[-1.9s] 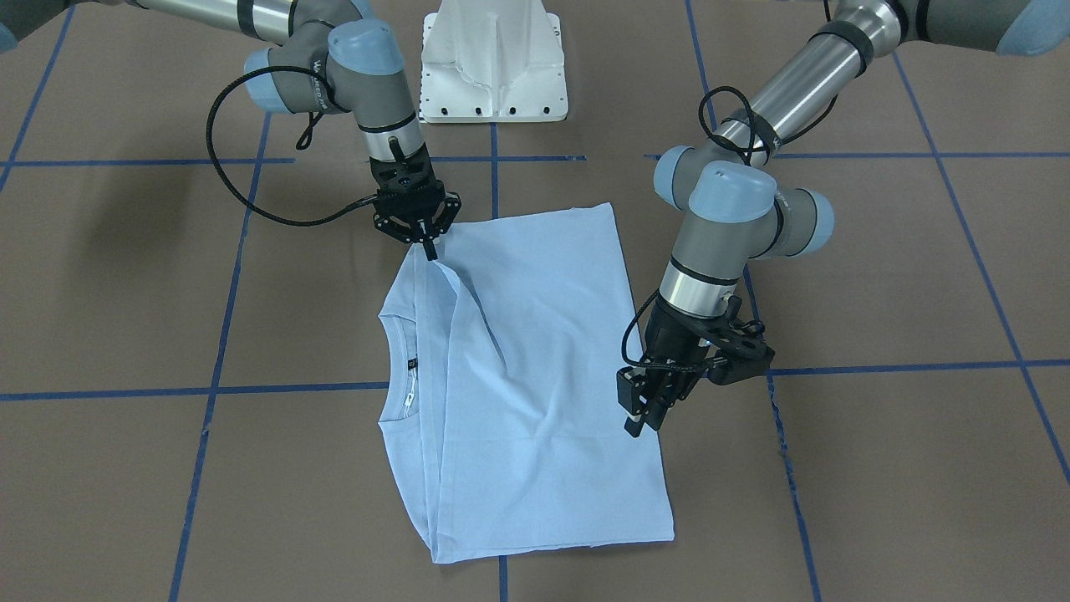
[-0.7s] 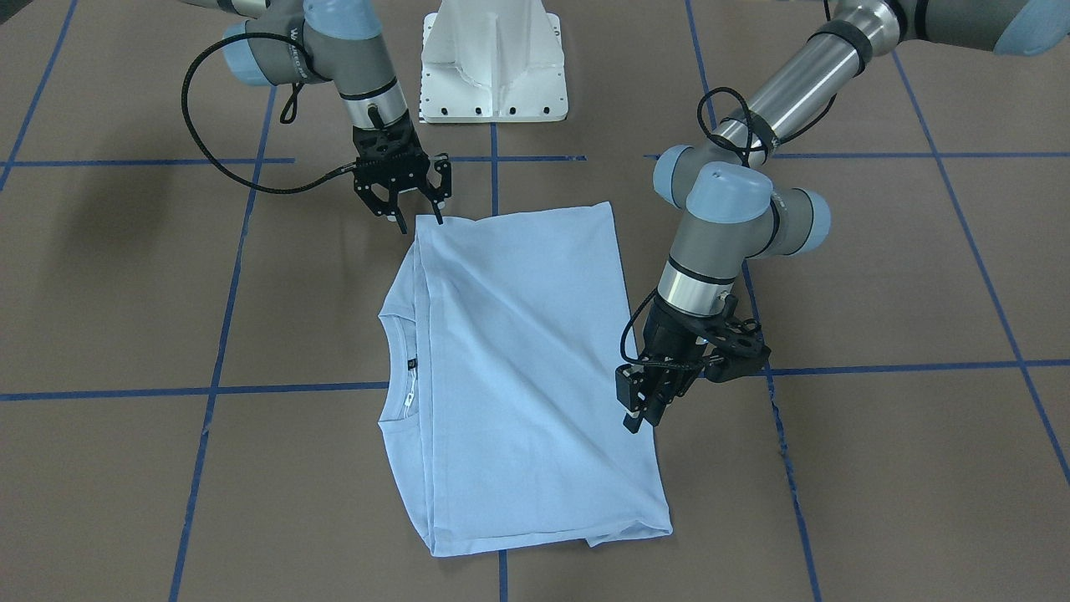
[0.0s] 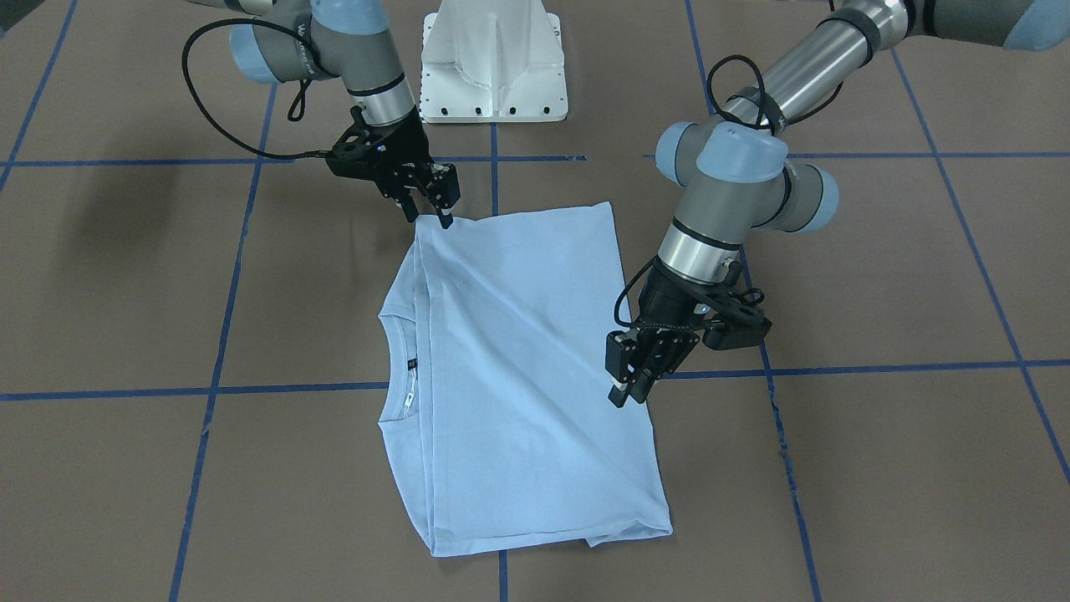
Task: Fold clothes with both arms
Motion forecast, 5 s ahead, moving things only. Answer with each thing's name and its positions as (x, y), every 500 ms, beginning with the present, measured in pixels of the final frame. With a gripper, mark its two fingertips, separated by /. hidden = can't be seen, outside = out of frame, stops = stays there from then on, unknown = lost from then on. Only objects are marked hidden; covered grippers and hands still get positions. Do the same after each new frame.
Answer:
light blue T-shirt: (522, 383) (522, 383) (522, 383) (522, 383) (522, 383) (522, 383) (522, 383) (522, 383) (522, 383) (519, 370) (505, 294)
robot's left gripper: (636, 404)/(617, 408) (631, 375)/(611, 377) (636, 374)/(616, 376) (637, 374)/(617, 376) (641, 369)/(622, 371) (620, 275)/(604, 278) (616, 220)/(597, 226) (612, 207)/(592, 215) (608, 208)/(594, 214) (594, 198)/(593, 198) (568, 115)/(568, 116)
robot's right gripper: (449, 228)/(416, 223) (453, 241)/(421, 230) (451, 245)/(420, 233) (441, 244)/(431, 240) (441, 240)/(439, 239) (442, 232)/(440, 231) (441, 232)/(439, 231) (442, 231)/(439, 231) (442, 231)/(439, 230) (439, 224)/(437, 223) (434, 158)/(432, 157)

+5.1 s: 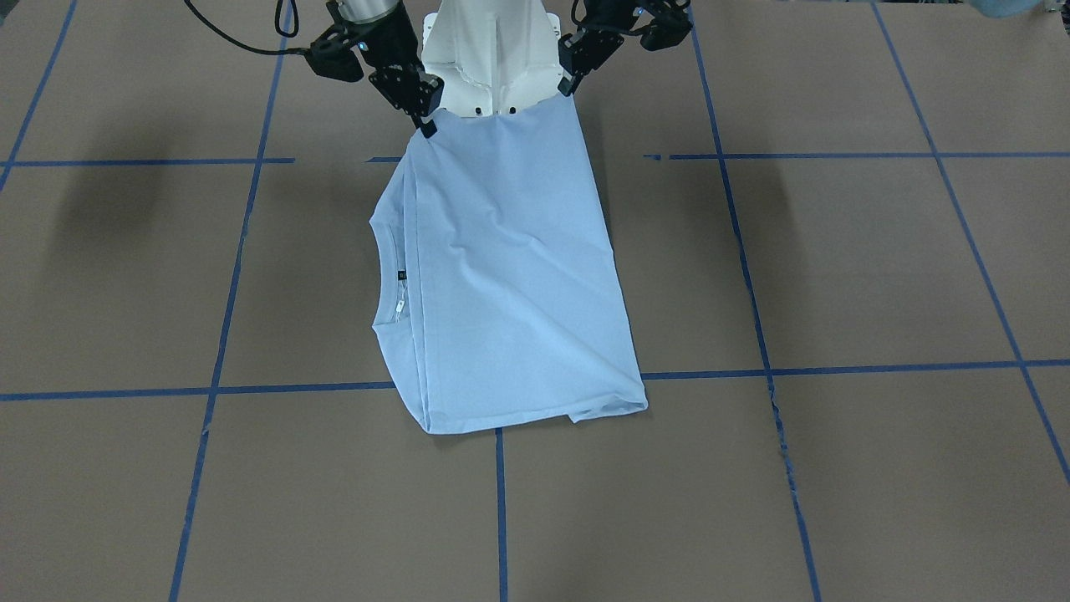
light blue T-shirt: (502, 278) (504, 291) (506, 305) (508, 315) (511, 323) (512, 333) stops
robot's left gripper: (563, 98)/(563, 98) (576, 91)/(575, 91) (600, 186)/(599, 186) (633, 272)/(633, 272) (666, 382)/(664, 383) (739, 448)/(707, 454) (725, 405)/(693, 406) (723, 390)/(691, 391) (725, 380)/(694, 381) (729, 375)/(698, 376) (779, 378)/(748, 377)
robot's right gripper: (432, 139)/(430, 138) (420, 147)/(418, 147) (428, 235)/(425, 234) (444, 305)/(442, 303) (453, 376)/(450, 374) (434, 455)/(393, 434) (462, 421)/(412, 401) (463, 395)/(455, 393) (432, 426)/(432, 426) (356, 471)/(356, 471) (258, 474)/(257, 474)

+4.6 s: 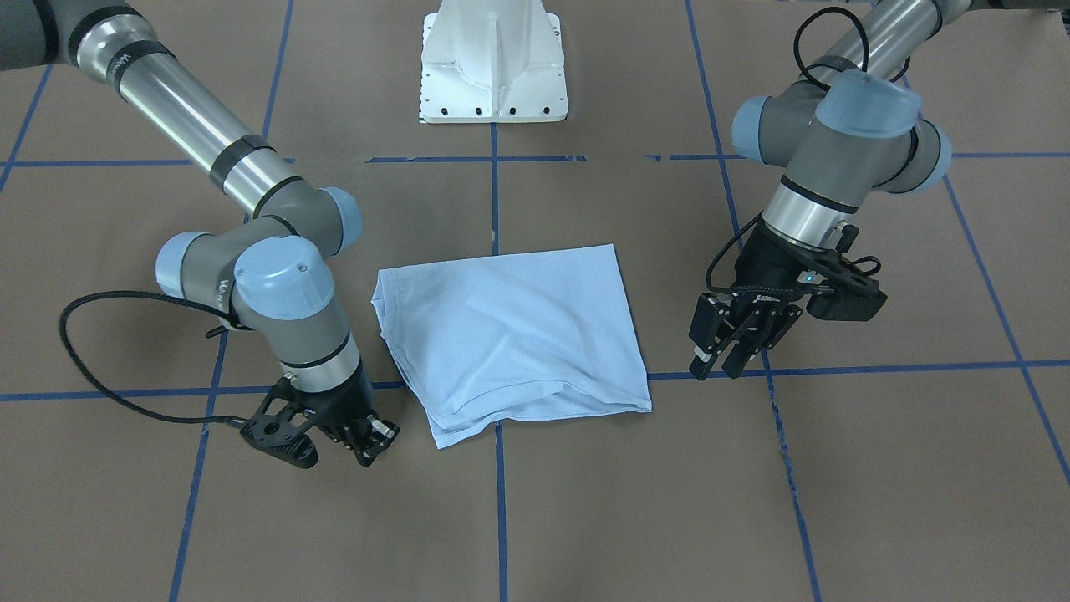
robot's left gripper: (730, 375)/(699, 376) (794, 379)/(762, 379) (1056, 399)/(1014, 394) outside outside outside outside outside outside stops
robot's right gripper: (353, 471)/(353, 471) (236, 476)/(235, 476) outside outside outside outside outside outside outside outside outside

